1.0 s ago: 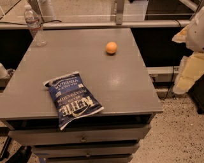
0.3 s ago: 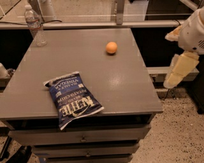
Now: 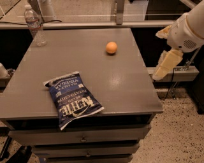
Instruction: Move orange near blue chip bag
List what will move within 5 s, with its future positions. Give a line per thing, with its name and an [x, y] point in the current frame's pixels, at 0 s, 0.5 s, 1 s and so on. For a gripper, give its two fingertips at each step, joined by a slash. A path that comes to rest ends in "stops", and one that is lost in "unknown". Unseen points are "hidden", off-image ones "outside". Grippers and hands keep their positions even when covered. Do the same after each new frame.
robot gripper: [155, 78]/[157, 35] [145, 73]/[148, 35] [140, 71]/[146, 36] [127, 62]/[140, 35] [115, 56]/[131, 33] [107, 59]/[122, 36] [104, 60]/[118, 37] [107, 56]/[118, 40] [111, 52]/[115, 43] [111, 53]/[115, 44] [113, 55]/[116, 46]

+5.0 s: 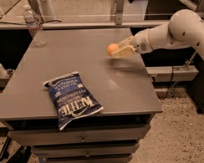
orange: [113, 50] [108, 54] [102, 57] [101, 60] [102, 68] [100, 78] [96, 85] [95, 84] [93, 83] stops
robot gripper: [113, 55]/[116, 46] [108, 59]/[111, 49] [103, 63]/[105, 52] [102, 66]/[104, 55] [104, 74]/[104, 62] [103, 84]/[102, 72] [100, 91]/[98, 78] [98, 91]/[97, 78] [97, 91]/[96, 78] [102, 97]/[97, 70] [112, 89]/[104, 56]

